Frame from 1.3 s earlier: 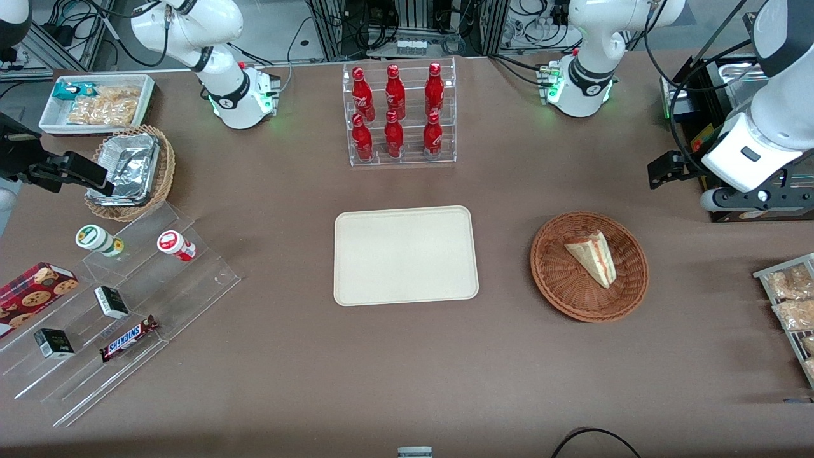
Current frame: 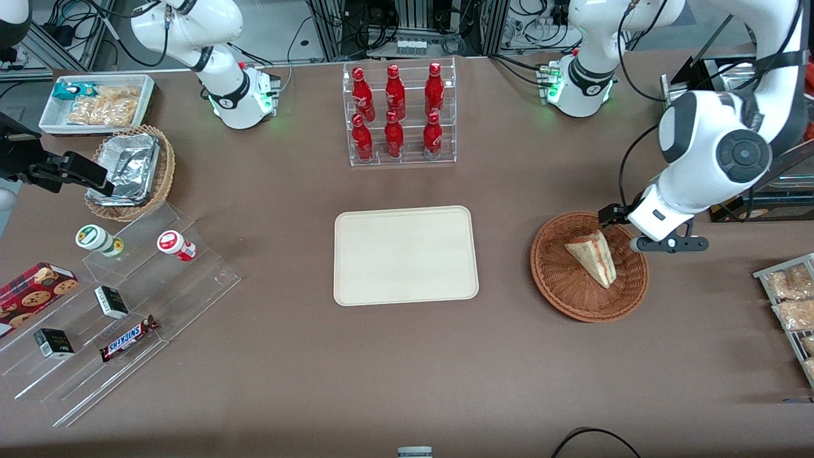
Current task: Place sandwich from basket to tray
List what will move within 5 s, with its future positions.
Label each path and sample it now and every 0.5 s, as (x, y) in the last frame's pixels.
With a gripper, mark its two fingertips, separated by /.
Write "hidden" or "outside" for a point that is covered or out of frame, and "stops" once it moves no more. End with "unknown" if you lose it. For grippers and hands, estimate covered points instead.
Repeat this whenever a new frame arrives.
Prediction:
triangular sandwich: (593, 257) (593, 257) (593, 257) (593, 257) (593, 257) (582, 256) (550, 255) (499, 257) (440, 256) (413, 257) (408, 257)
gripper: (605, 225)/(645, 224) (599, 236)/(632, 221) (596, 254)/(618, 230) (589, 257)/(610, 233) (585, 257)/(601, 236) (591, 249)/(596, 243) (559, 238)/(565, 235) (503, 239)/(509, 238) (441, 238)/(447, 237) (411, 242)/(417, 241) (404, 243)/(409, 242)

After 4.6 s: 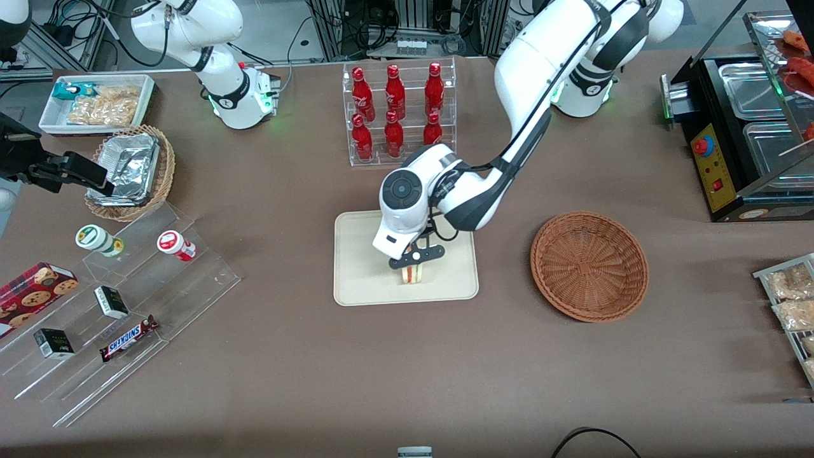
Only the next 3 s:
gripper: (408, 243)/(414, 241) (403, 244)/(409, 242) (388, 247)/(417, 239) (423, 248)/(458, 235) (491, 252)/(530, 240) (571, 230)/(614, 224) (625, 187)/(674, 190)

